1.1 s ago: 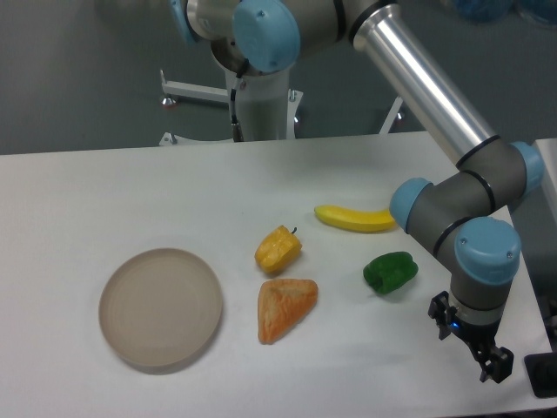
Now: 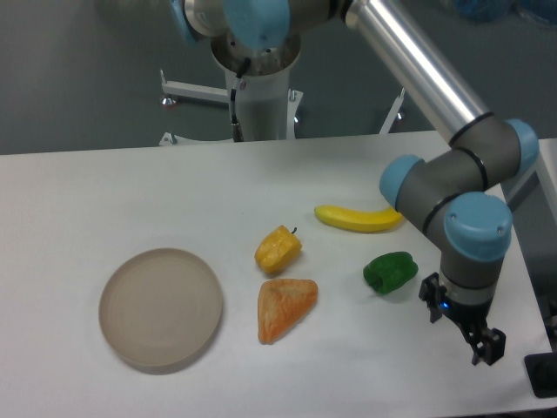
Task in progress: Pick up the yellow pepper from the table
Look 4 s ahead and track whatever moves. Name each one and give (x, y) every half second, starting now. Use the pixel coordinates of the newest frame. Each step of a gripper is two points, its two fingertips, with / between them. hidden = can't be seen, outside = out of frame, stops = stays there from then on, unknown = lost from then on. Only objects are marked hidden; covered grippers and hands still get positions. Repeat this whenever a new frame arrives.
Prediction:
yellow pepper: (278, 250) (278, 250) (278, 250) (278, 250) (278, 250) (276, 250) (274, 250) (283, 252) (314, 252)
gripper: (478, 360)/(438, 322) (454, 315)/(416, 279) (413, 261)/(380, 227) (337, 252)/(304, 220) (298, 253)/(267, 223) (295, 254)/(266, 225) (291, 252)/(268, 229) (293, 251)/(280, 238) (327, 253)/(312, 238)

